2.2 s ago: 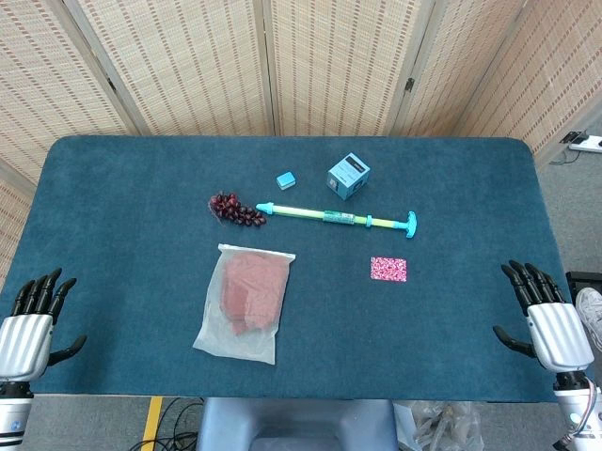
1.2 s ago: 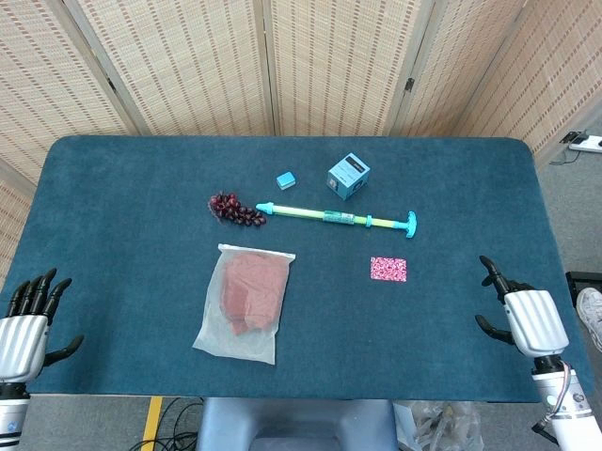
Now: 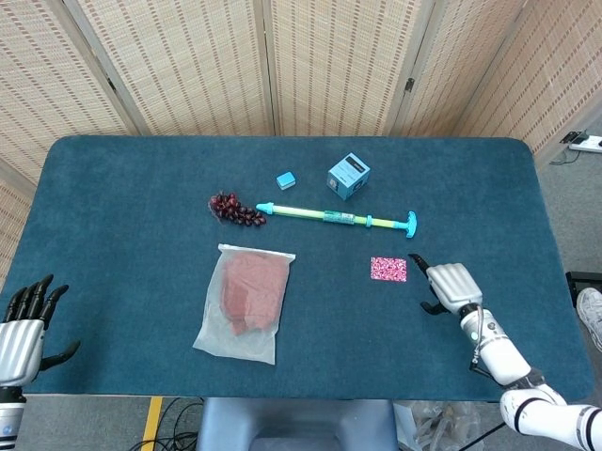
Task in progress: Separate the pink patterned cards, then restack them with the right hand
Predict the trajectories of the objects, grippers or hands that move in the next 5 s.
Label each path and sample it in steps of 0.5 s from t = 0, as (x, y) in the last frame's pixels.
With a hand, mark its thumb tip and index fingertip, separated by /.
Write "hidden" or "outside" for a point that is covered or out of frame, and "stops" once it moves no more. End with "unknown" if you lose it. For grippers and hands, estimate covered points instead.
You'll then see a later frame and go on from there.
pink patterned card: (388, 269) (388, 269) (388, 269) (387, 277) (385, 295) (385, 296) (385, 309) stops
pink patterned card: hidden hidden hidden hidden (385, 279) (385, 279) (385, 279) (385, 279) (396, 280) (413, 280) (424, 279)
right robot hand: (421, 303)/(409, 254) (402, 296)/(388, 259) (398, 298)/(384, 264) (397, 305)/(383, 272) (399, 320)/(383, 288) (400, 319)/(384, 288) (401, 329)/(385, 297) (402, 313)/(388, 280) (407, 309)/(393, 278) (422, 312)/(409, 281) (434, 315)/(422, 284)

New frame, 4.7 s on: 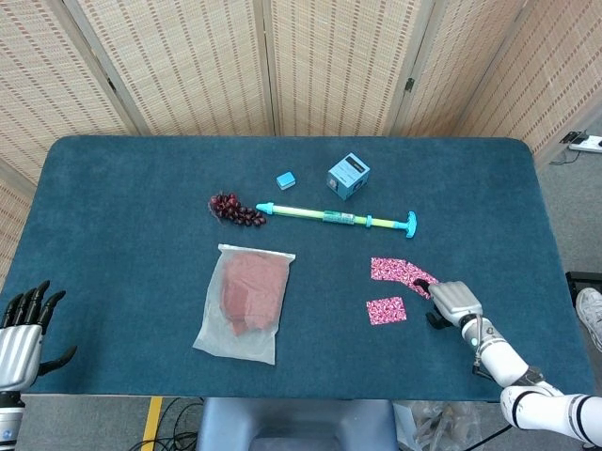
pink patterned card: (388, 269) (388, 269) (388, 269) (388, 269) (388, 269) (388, 269) (388, 269) (389, 268) (385, 272) (375, 303) (385, 311)
right robot hand: (427, 314)/(414, 282) (439, 316)/(427, 285) (427, 294)/(418, 252) (410, 285)/(406, 253) (400, 283)/(396, 255) (395, 283)/(391, 256) (392, 283)/(389, 256) (391, 281)/(388, 256) (388, 286)/(384, 258) (382, 317)/(374, 288) (390, 325)/(381, 297)

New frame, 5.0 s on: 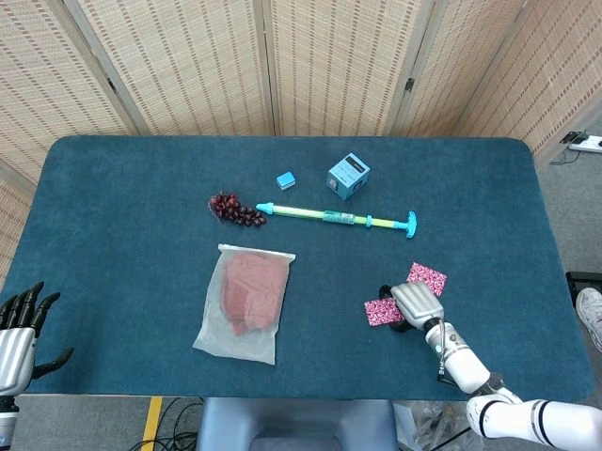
right robot hand: (390, 325)/(381, 297) (390, 326)/(380, 298) (393, 325)/(383, 297) (408, 306)/(399, 279) (429, 291)/(421, 263) (434, 291)/(428, 264) (425, 295)/(419, 268) (421, 304)/(414, 267) (420, 303)/(415, 270) stops

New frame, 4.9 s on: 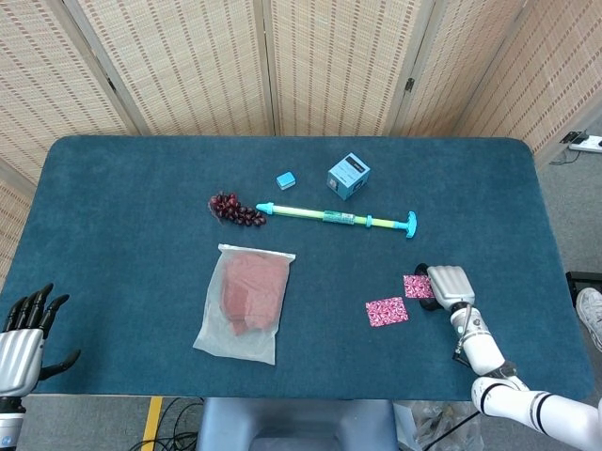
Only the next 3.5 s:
pink patterned card: (421, 287) (422, 287) (416, 287) (391, 305) (386, 313) stops
right robot hand: (420, 300)/(416, 273) (420, 300)/(417, 273) (415, 300)/(410, 273) (395, 319)/(385, 291) (390, 326)/(379, 299) (391, 326)/(380, 299) (392, 325)/(379, 294) (417, 304)/(406, 269)

